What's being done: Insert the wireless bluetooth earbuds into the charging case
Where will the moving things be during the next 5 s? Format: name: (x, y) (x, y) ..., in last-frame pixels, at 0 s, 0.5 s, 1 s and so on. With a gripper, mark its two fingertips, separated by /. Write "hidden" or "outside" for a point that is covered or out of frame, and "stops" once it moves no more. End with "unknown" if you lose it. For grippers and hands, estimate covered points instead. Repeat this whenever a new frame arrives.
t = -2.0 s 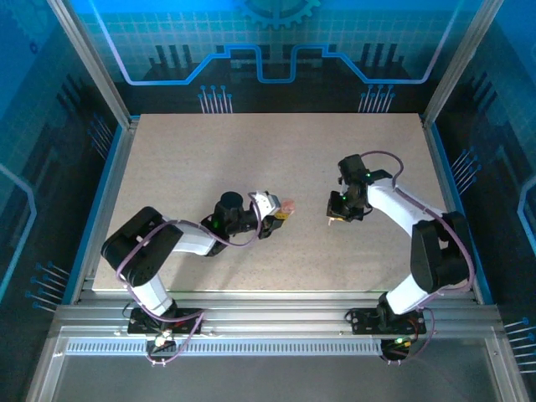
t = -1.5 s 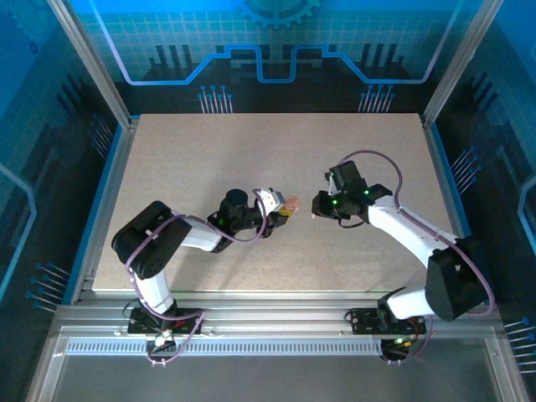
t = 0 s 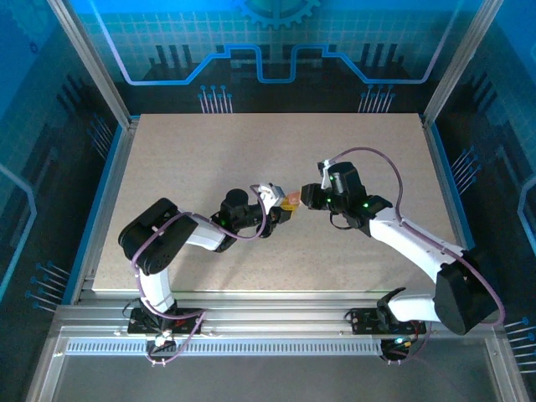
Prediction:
robot's right gripper: (303, 192)/(307, 192) (303, 189)/(307, 190) (304, 185)/(308, 185) (305, 183)/(309, 183) (303, 181)/(307, 181) (302, 181)/(306, 181) (302, 183)/(306, 183) (298, 184)/(307, 184) (299, 182)/(310, 181) (306, 182)/(314, 182) (305, 190)/(313, 192)

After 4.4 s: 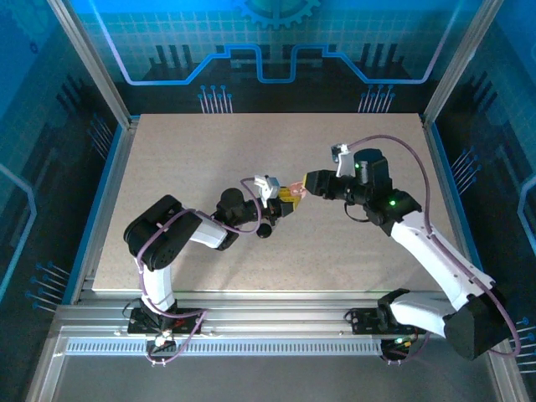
pink charging case: (297, 190) (297, 190) (297, 191) (297, 191) (297, 192) (295, 192) (290, 191) (289, 193) (290, 196) (291, 200) (291, 200)
robot's left gripper: (297, 194)/(299, 198) (297, 195)/(298, 199) (297, 195)/(298, 199) (297, 195)/(298, 199) (297, 195)/(298, 199) (294, 195)/(296, 199) (290, 195)/(291, 199) (288, 198)/(290, 202) (289, 199)/(290, 204) stops
robot's right gripper: (305, 178)/(314, 179) (306, 189)/(313, 191) (303, 188)/(311, 190) (301, 185)/(308, 187) (300, 185)/(306, 186) (308, 181)/(316, 179) (310, 198)/(319, 177) (303, 211)/(305, 186) (298, 208)/(296, 190) (306, 206)/(305, 189) (296, 206)/(294, 194)

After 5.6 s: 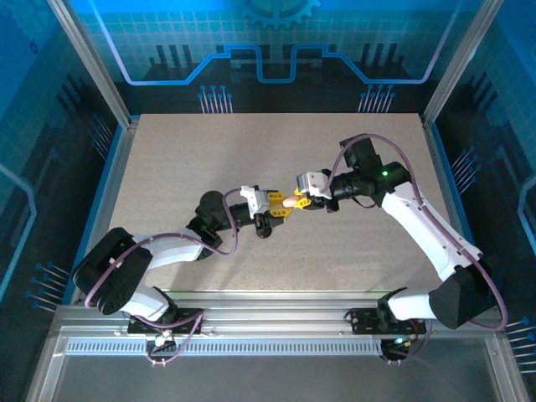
pink charging case: (291, 202) (309, 194) (325, 198) (339, 200) (342, 202) (345, 203) (345, 203) (345, 203) hidden hidden hidden
robot's left gripper: (289, 200)/(292, 209) (284, 196)/(291, 212) (286, 196)/(293, 211) (288, 196)/(294, 210) (289, 196)/(296, 210) (288, 196)/(295, 209) (272, 185)/(282, 195) (225, 187)/(240, 189) (195, 208)/(208, 201) (196, 218)/(209, 211) (191, 217)/(204, 210)
robot's right gripper: (297, 203)/(296, 198) (313, 193)/(313, 189) (337, 194)/(338, 192) (342, 198)/(343, 197) (345, 202)/(347, 200) (345, 201)/(351, 197) (343, 185)/(351, 180) (295, 202)/(305, 194) (264, 220)/(280, 210) (258, 236)/(278, 227) (255, 236)/(273, 228)

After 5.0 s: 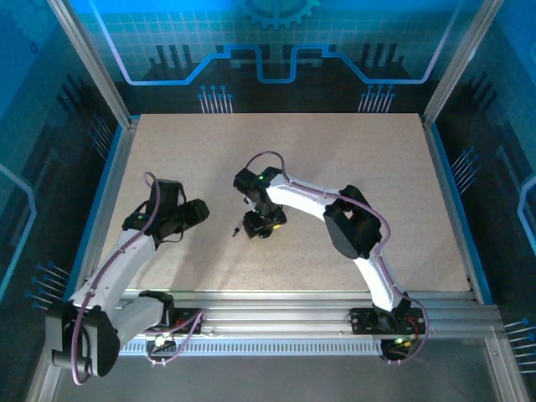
black charging case: (264, 230) (264, 230) (266, 229) hidden (280, 206) (275, 203) (269, 208) (265, 207) (267, 208) (271, 212) (271, 216)
robot's left gripper: (191, 217)/(204, 210) (191, 219)/(204, 212) (191, 219)/(204, 213) (209, 207)/(220, 204) (243, 199)/(251, 201) (259, 202)/(266, 206) (266, 201)/(271, 204) (267, 201)/(269, 202) (265, 203)/(267, 205) (269, 210)/(270, 214) (268, 214)/(269, 218)
robot's right gripper: (255, 235)/(273, 228) (257, 233)/(273, 227) (261, 234)/(272, 229) (268, 225)/(279, 219) (278, 212)/(284, 201) (274, 206)/(278, 193) (270, 210)/(273, 196) (268, 209)/(271, 196) (286, 208)/(291, 188) (286, 220)/(286, 203) (276, 221)/(274, 212)

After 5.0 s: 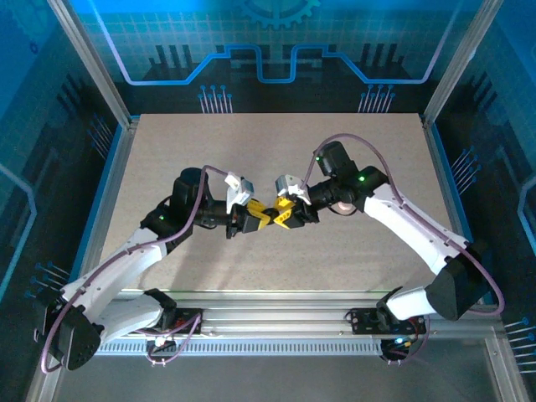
robot's left gripper: (268, 214)/(269, 218) (264, 213)/(266, 227) (263, 221)/(264, 237) (264, 224)/(265, 234) (268, 222)/(268, 226) (272, 216)/(272, 220) (272, 214)/(272, 218) (268, 218)/(269, 231) stops
robot's right gripper: (276, 221)/(274, 212) (278, 221)/(277, 217) (277, 225)/(277, 222) (275, 226)/(274, 223) (280, 228)/(279, 214) (287, 222)/(287, 206) (283, 217)/(282, 209) (285, 216)/(284, 212) (281, 224)/(280, 221) (278, 226)/(277, 222) (275, 226)/(275, 222)

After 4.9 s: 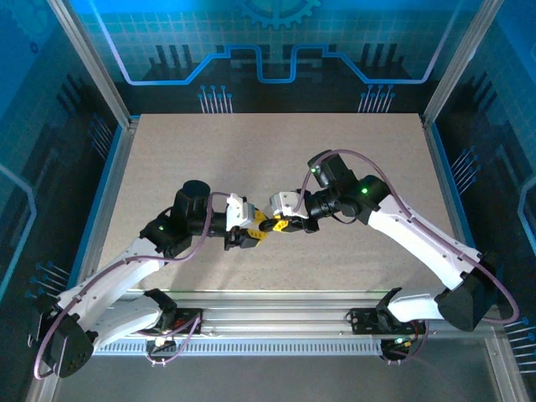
black charging case: (269, 224) (268, 224) (268, 222) (267, 220) (267, 216) (265, 218) (257, 210) (248, 203) (240, 196) (217, 194) (194, 191)
robot's left gripper: (267, 222)/(267, 235) (267, 224)/(267, 230) (267, 224)/(267, 230) (266, 222)/(267, 228) (265, 220)/(266, 226) (264, 222)/(265, 227) (264, 221)/(265, 226) (263, 219)/(264, 224) (240, 201)/(243, 204) (213, 196)/(217, 197) (185, 193)/(190, 193)
robot's right gripper: (276, 226)/(275, 222) (275, 225)/(274, 221) (274, 228)/(272, 211) (274, 222)/(273, 208) (278, 209)/(279, 195) (281, 205)/(283, 190) (272, 215)/(272, 199) (271, 210)/(272, 195) (272, 200)/(278, 187) (256, 193)/(269, 192) (235, 216)/(247, 218)

